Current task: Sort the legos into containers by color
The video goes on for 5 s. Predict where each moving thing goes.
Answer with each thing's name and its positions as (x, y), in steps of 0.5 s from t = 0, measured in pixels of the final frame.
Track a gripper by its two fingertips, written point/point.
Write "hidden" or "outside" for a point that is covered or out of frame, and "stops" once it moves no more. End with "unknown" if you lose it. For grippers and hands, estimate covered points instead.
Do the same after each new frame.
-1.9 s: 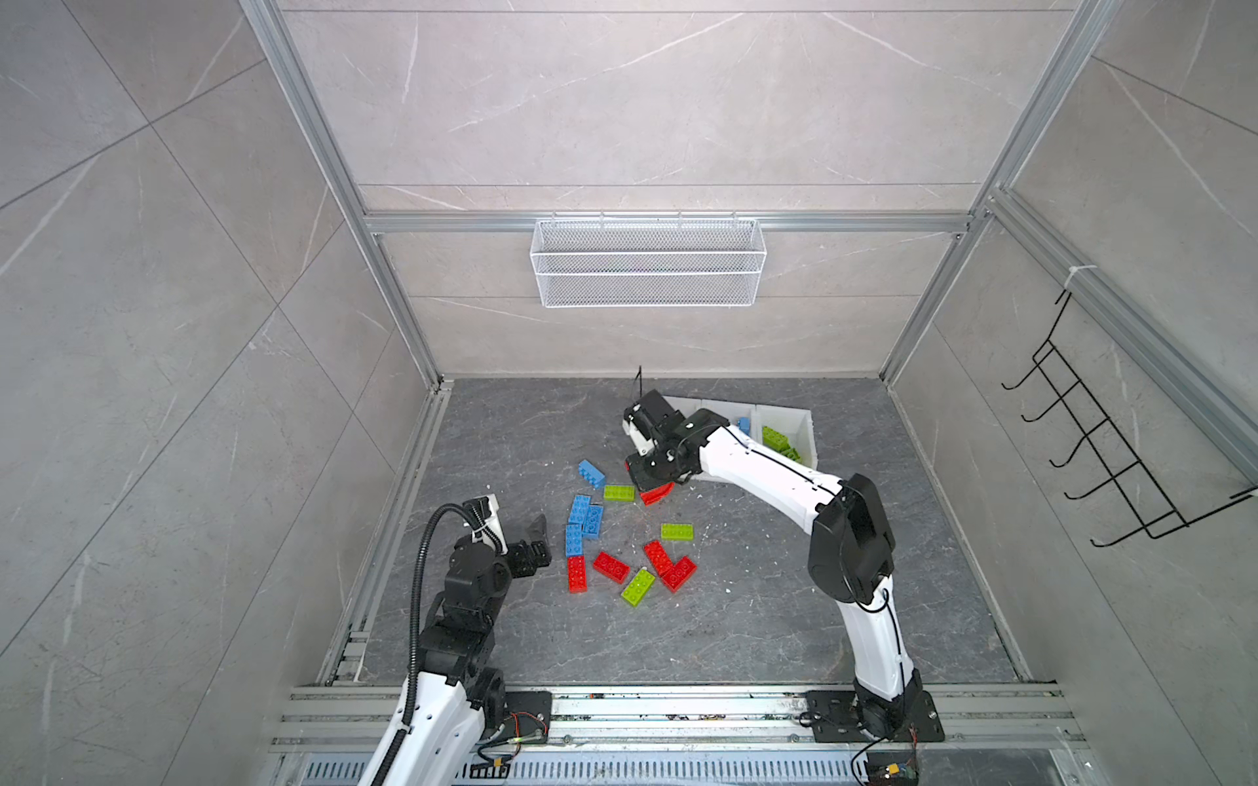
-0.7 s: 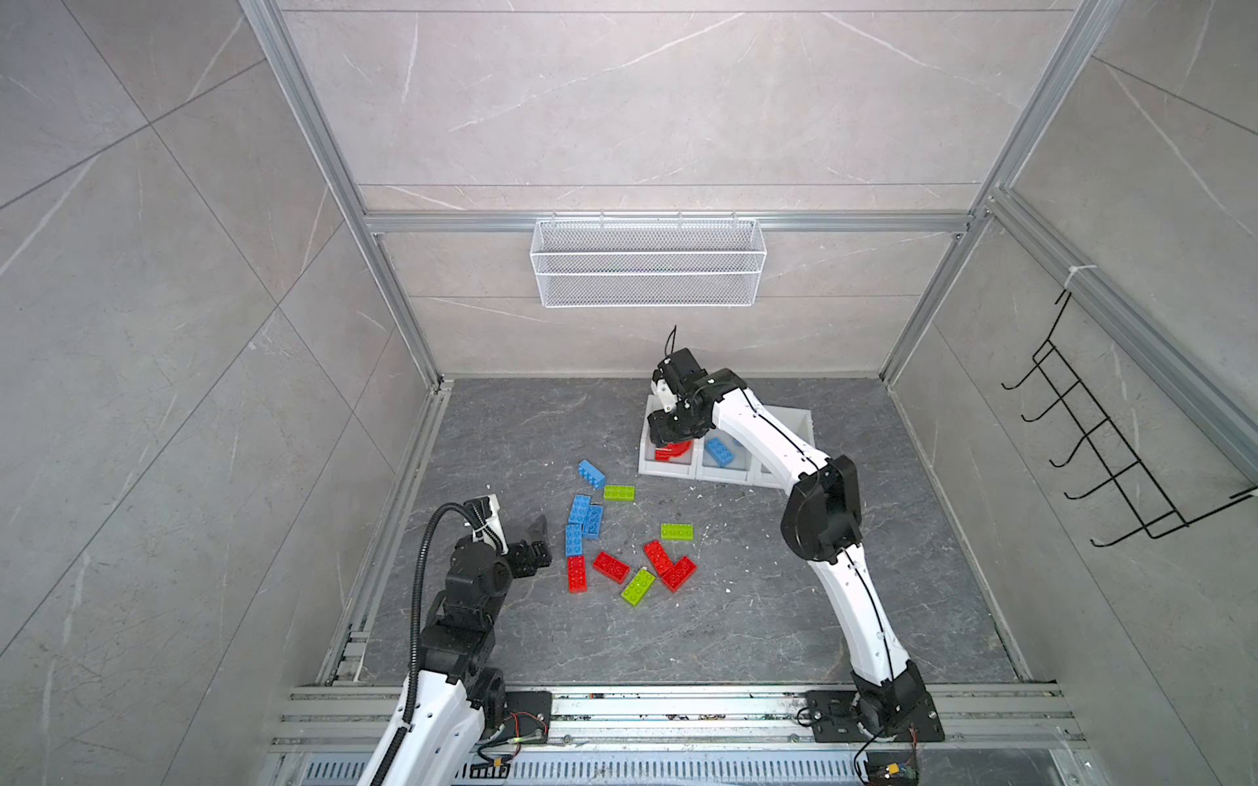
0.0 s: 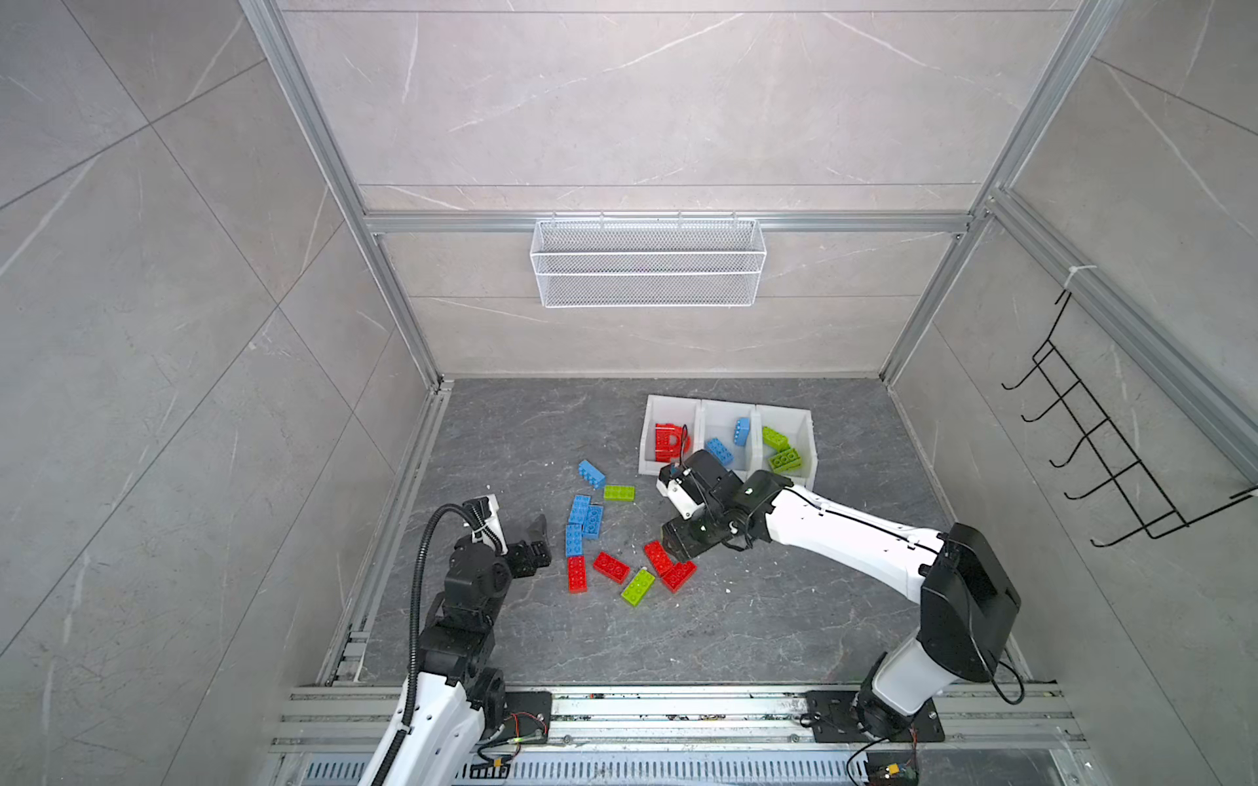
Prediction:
red lego brick: (657, 556) (657, 556) hidden hidden (658, 514) (670, 451) stops
right gripper: (676, 560)/(664, 536) (663, 563)/(650, 542) (657, 564)/(646, 547) (655, 561)/(647, 547) (660, 518)/(652, 503) (675, 457)/(667, 441) (677, 438)/(667, 420) (683, 469)/(669, 448) (691, 544)/(676, 521) (680, 583)/(662, 562) (676, 588)/(657, 569)

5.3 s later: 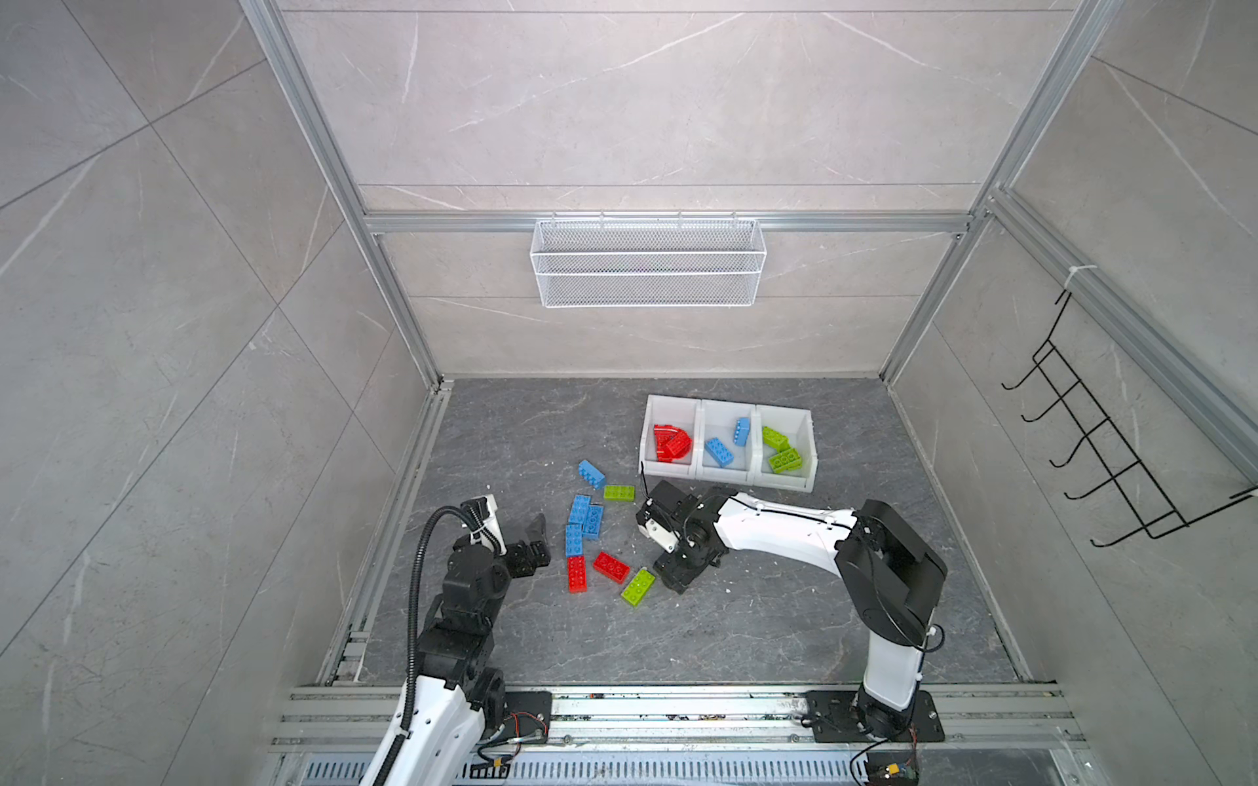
red lego brick: hidden (664, 527) (674, 438) stops
right gripper: (676, 586)/(660, 570) (668, 538)/(655, 523) (676, 448)/(662, 432) (674, 430)/(662, 417) (674, 434)/(660, 413) (687, 501)/(674, 477) (687, 544)/(676, 517) (673, 547)/(663, 519) (661, 545)/(651, 519) stops

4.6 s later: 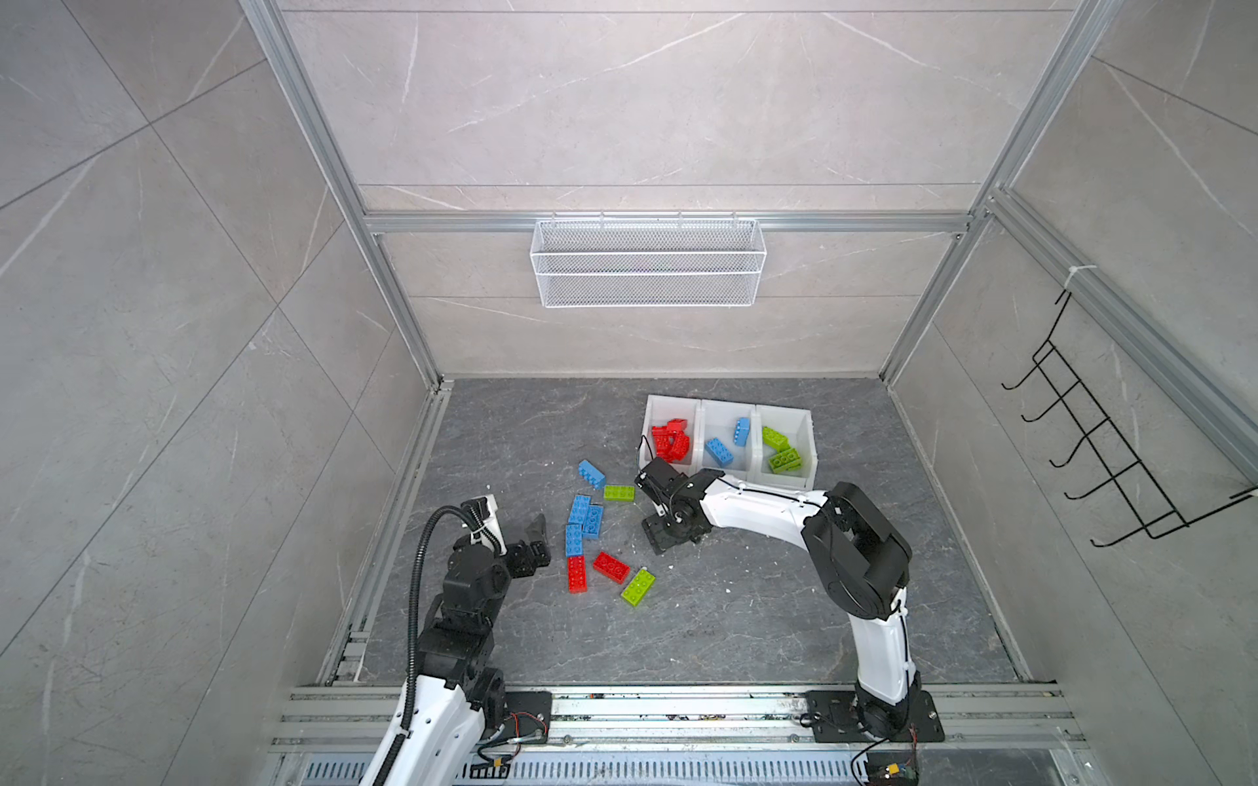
left gripper: (539, 517)/(546, 556) (539, 517)/(546, 556) (539, 517)/(546, 556) (539, 517)/(546, 556) (539, 517)/(546, 556) (541, 519)/(549, 554) (570, 499)/(579, 525) (571, 525)/(597, 534) (565, 536)/(589, 541) (568, 531)/(586, 533) (577, 501)/(594, 505)
right gripper: (660, 546)/(653, 529) (673, 532)/(665, 514) (725, 470)/(717, 454) (769, 428)/(763, 415) (776, 428)/(767, 409) (777, 445)/(766, 424) (782, 490)/(760, 470) (780, 503)/(757, 481) stops

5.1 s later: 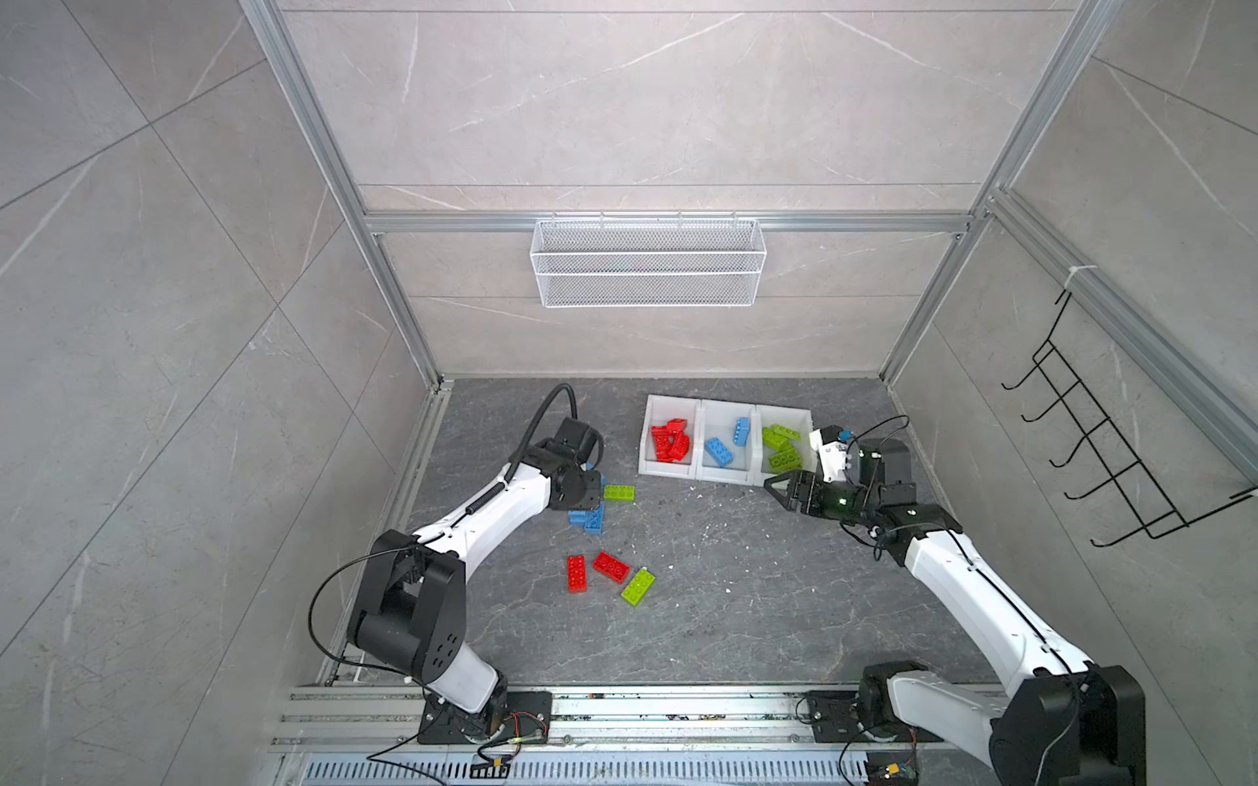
blue lego brick: (590, 474) hidden hidden hidden (590, 474) hidden hidden (594, 472) (594, 468) hidden (719, 419)
left gripper: (578, 497)/(596, 501) (690, 433)/(706, 437) (717, 430)/(733, 434) (695, 436)/(716, 441) (626, 464)/(648, 467) (579, 486)/(599, 479) (584, 482)/(602, 469) (588, 476)/(603, 464) (590, 472)/(603, 462) (612, 446)/(625, 435) (673, 427)/(688, 416)
right gripper: (786, 507)/(763, 483) (795, 527)/(768, 498) (798, 538)/(769, 509) (795, 538)/(766, 510) stops

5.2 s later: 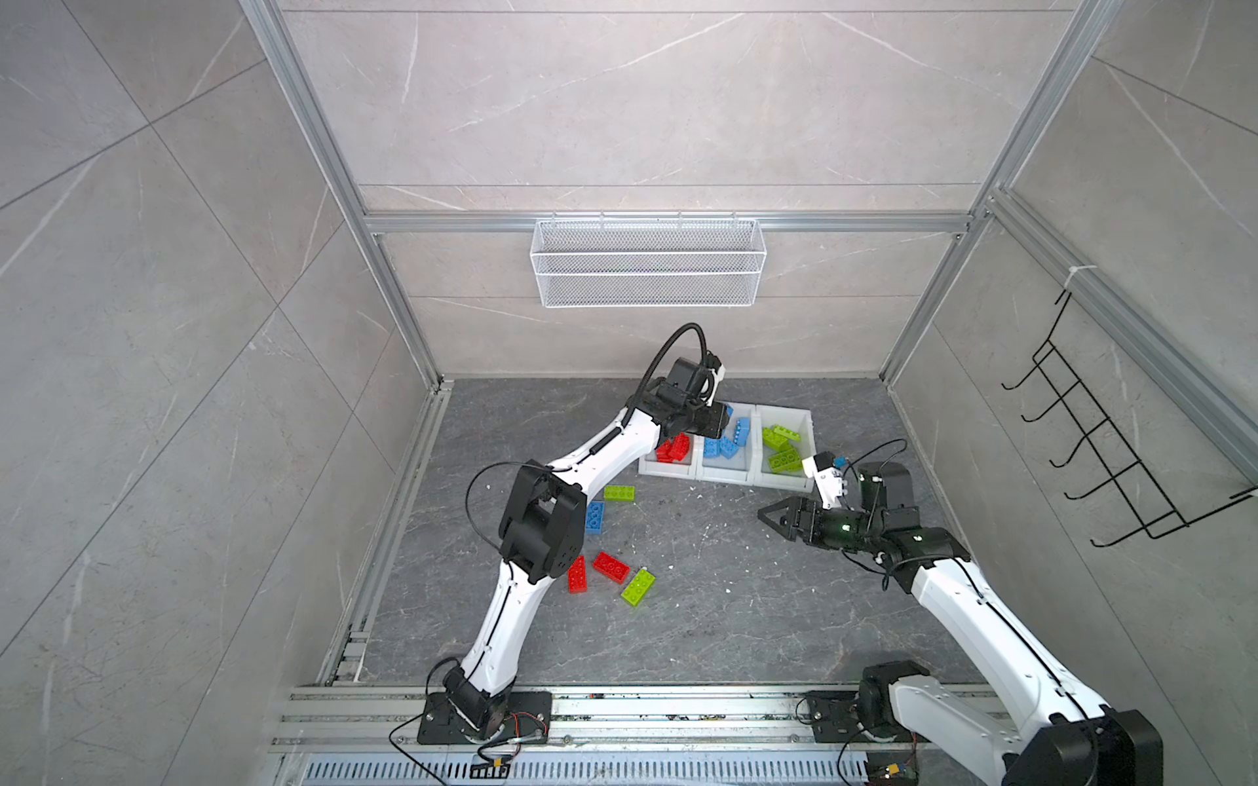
blue lego brick: (719, 419) (718, 455) stops
left gripper: (710, 428)/(725, 419) (704, 441)/(729, 432) (644, 451)/(668, 444) (583, 492)/(608, 490) (563, 510)/(588, 509) (565, 506)/(586, 506) (558, 505)/(576, 507) (547, 500)/(571, 499) (551, 510)/(578, 508) (559, 508)/(578, 506) (564, 499)/(582, 497)

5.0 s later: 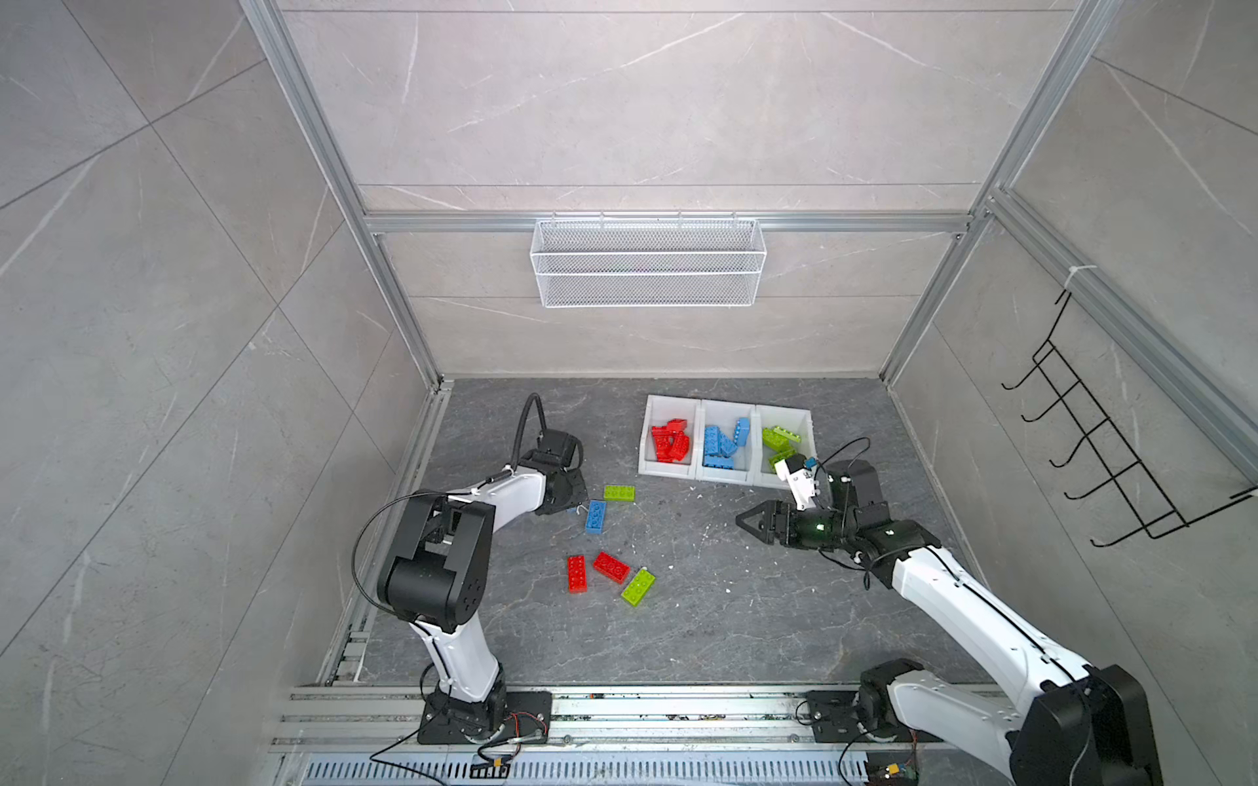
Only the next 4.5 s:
left gripper: (564, 499)/(582, 497) (635, 426)/(653, 426) (708, 421)/(723, 421) (678, 435)/(698, 436) (649, 449)/(673, 451) (599, 512)/(625, 517) (590, 524)/(618, 526) (591, 518)/(611, 522) (611, 495)/(628, 499) (696, 415)/(712, 419)
right gripper: (769, 542)/(735, 519) (774, 542)/(741, 517) (784, 556)/(751, 523) (784, 557)/(752, 524) (784, 558)/(753, 526) (782, 556)/(750, 525) (780, 556)/(749, 525) (780, 556)/(749, 525) (789, 566)/(759, 530) (814, 584)/(782, 534)

